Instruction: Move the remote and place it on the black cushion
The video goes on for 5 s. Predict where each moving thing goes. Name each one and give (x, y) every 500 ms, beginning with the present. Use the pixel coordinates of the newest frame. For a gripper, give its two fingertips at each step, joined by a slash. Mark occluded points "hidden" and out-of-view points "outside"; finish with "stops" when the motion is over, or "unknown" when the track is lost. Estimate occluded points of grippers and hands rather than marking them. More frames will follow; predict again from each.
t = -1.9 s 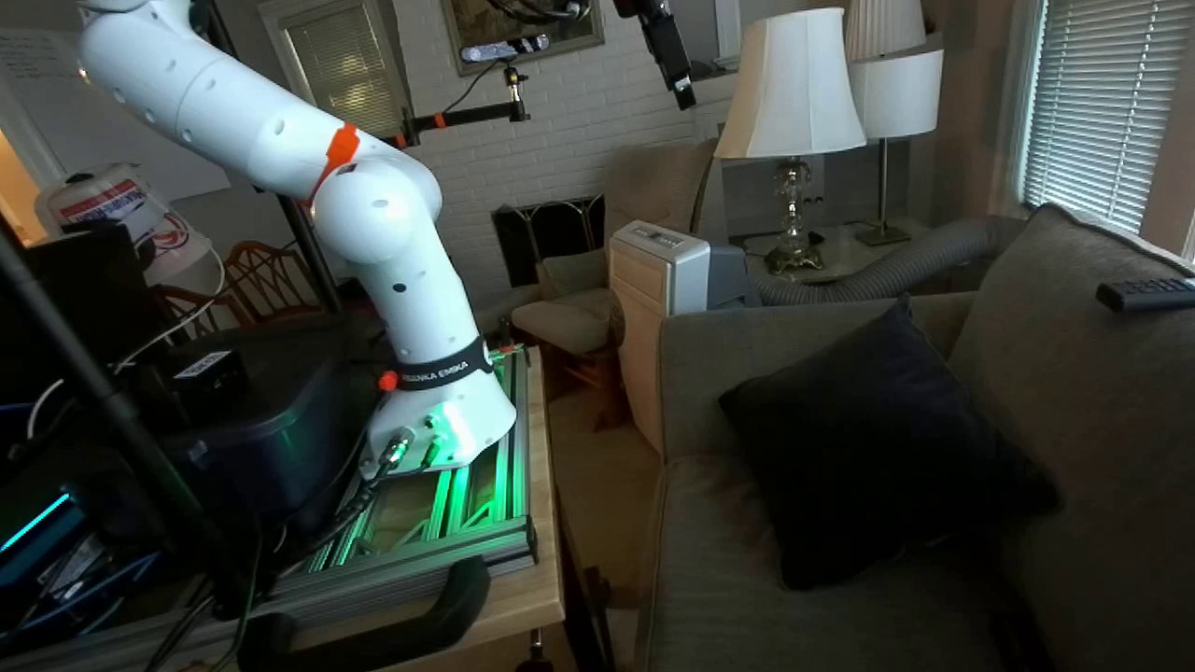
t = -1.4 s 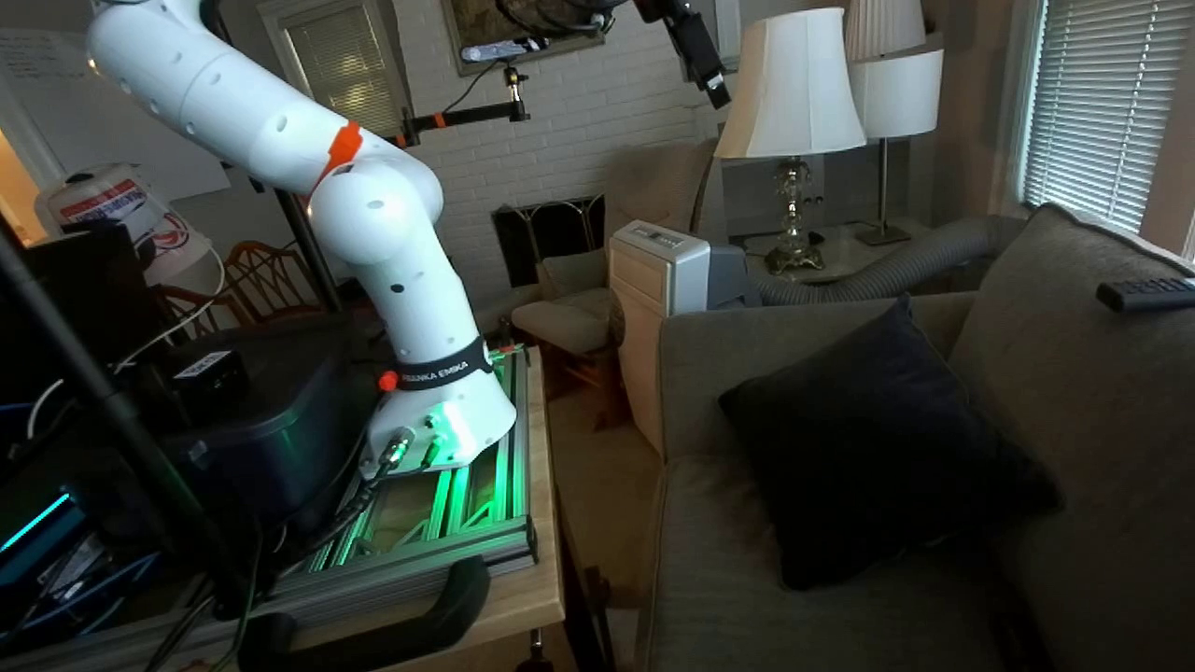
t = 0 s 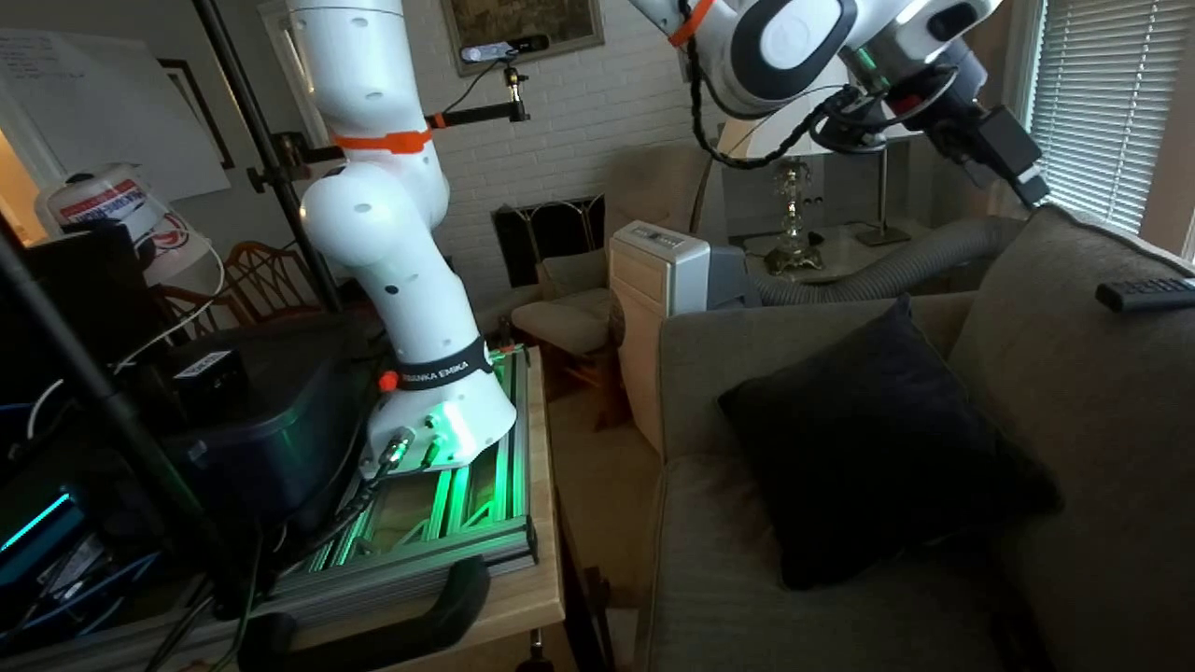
gripper: (1037, 199)/(990, 185) (1122, 178)/(1083, 162) (1130, 175)/(1092, 160) (1123, 174)/(1088, 155) (1131, 219)/(1088, 192) (1184, 258)/(1121, 228) outside/(1146, 248) outside/(1169, 247) outside/(1154, 258) (1185, 294)/(1147, 270) (1167, 301)/(1135, 275)

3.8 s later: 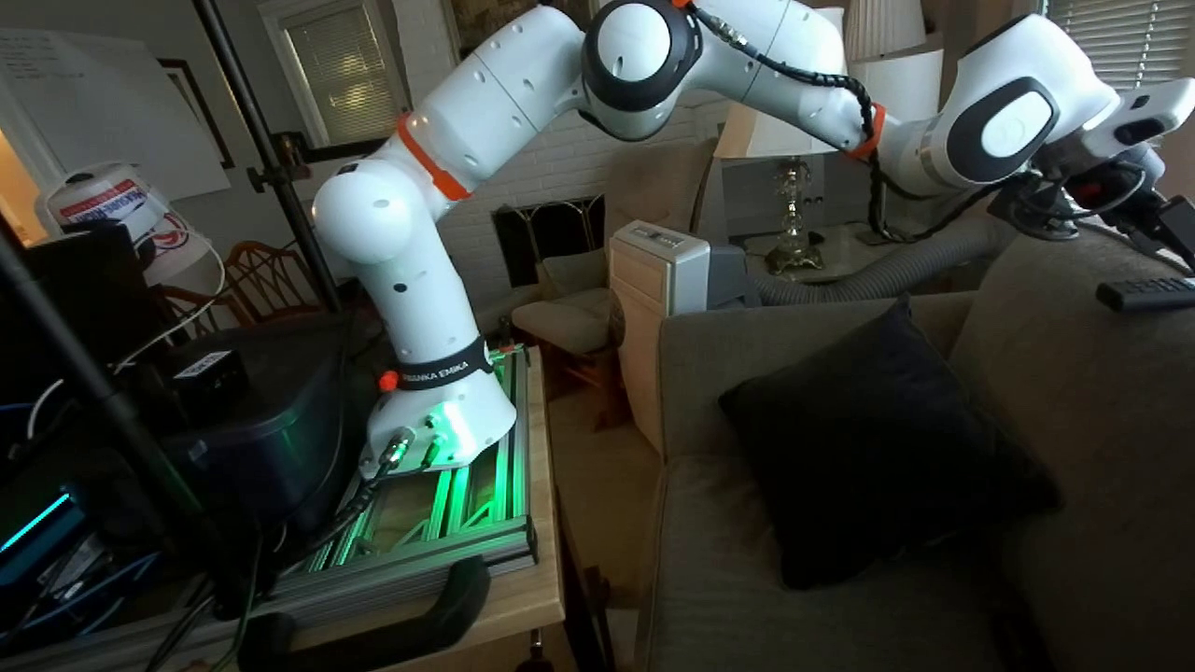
black remote control: (1152, 293) (1152, 293) (1152, 293) (1152, 293) (1150, 291) (1159, 258) (1107, 168) (1042, 107) (950, 169) (936, 189) (912, 192)
gripper: outside/(1160, 253) (1193, 289)/(1151, 266) (1175, 297)/(1141, 271) (1156, 306)/(1126, 277) (1134, 307)/(1117, 287) (1146, 276)/(1126, 256) (1123, 149)/(1099, 130) (1024, 95)/(1002, 73) (952, 174)/(930, 153) (946, 187)/(921, 168) (932, 189)/(907, 171)

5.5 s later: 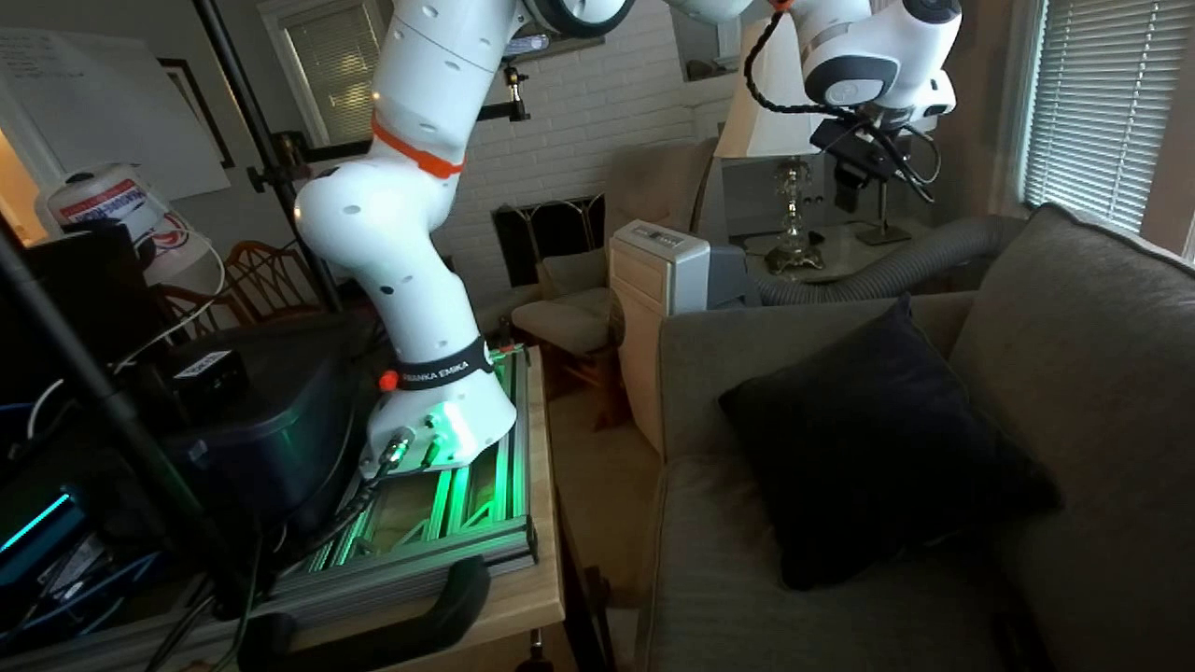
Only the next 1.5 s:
black remote control: (848, 189) (837, 224) (788, 319) (775, 371)
gripper: (864, 186)/(840, 173) (853, 215)/(826, 209) (838, 218)/(813, 211) (839, 218)/(814, 211)

